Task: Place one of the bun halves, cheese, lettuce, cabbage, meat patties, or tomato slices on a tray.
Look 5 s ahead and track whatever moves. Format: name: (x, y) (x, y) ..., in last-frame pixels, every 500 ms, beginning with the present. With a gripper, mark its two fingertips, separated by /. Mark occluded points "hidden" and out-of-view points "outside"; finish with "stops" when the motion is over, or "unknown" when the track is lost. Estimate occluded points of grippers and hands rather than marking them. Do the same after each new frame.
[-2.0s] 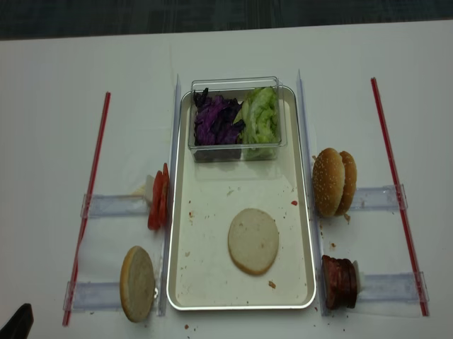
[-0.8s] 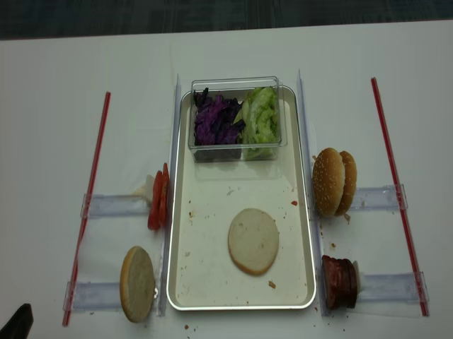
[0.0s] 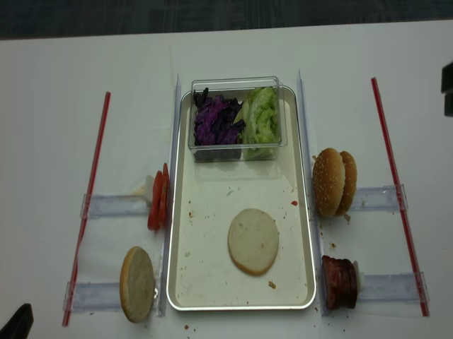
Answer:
right gripper: (446, 116)/(452, 117) (426, 58)/(452, 60) (404, 30)/(446, 32) (398, 15)/(439, 17) (387, 15)/(427, 20) (348, 30)/(385, 36) (282, 63)/(315, 65) (246, 87)/(278, 89) (243, 105)/(273, 107) (239, 122)/(268, 125) (241, 128)/(268, 130)

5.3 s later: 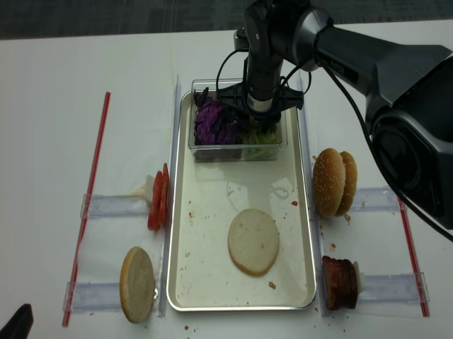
green lettuce leaf: (262, 117) (260, 117) (259, 115) (256, 112) (249, 107) (241, 101) (230, 109) (232, 135) (244, 178) (251, 215) (251, 224)
right gripper: (243, 131)/(268, 132) (250, 128)/(262, 130) (254, 127)/(262, 128) (254, 124)/(259, 125) (245, 115)/(250, 116) (235, 106)/(241, 107) (225, 112)/(230, 113) (227, 142)/(233, 141) (240, 188)/(246, 186) (247, 227)/(253, 226) (247, 236)/(252, 235)

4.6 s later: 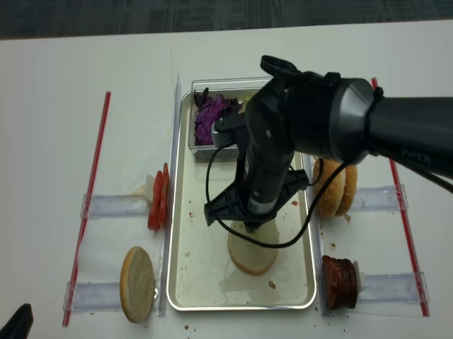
green lettuce leaf: (251, 220) (251, 225) (253, 232) stops
right gripper: (248, 232)/(253, 231) (246, 237)/(252, 236) (250, 249)/(256, 248) (245, 255)/(263, 251) (238, 248)/(265, 240) (228, 220)/(259, 210) (219, 191)/(254, 180) (212, 161)/(250, 151) (224, 127)/(260, 123) (277, 87)/(308, 85) (330, 60)/(360, 61)

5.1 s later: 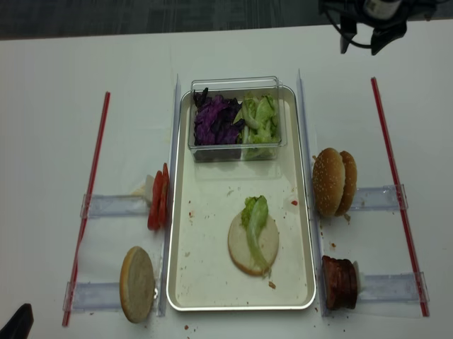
right gripper: (343, 54)/(373, 55) (380, 45)/(411, 48) (380, 44)/(411, 47) (407, 12)/(445, 17) outside outside outside outside outside outside outside

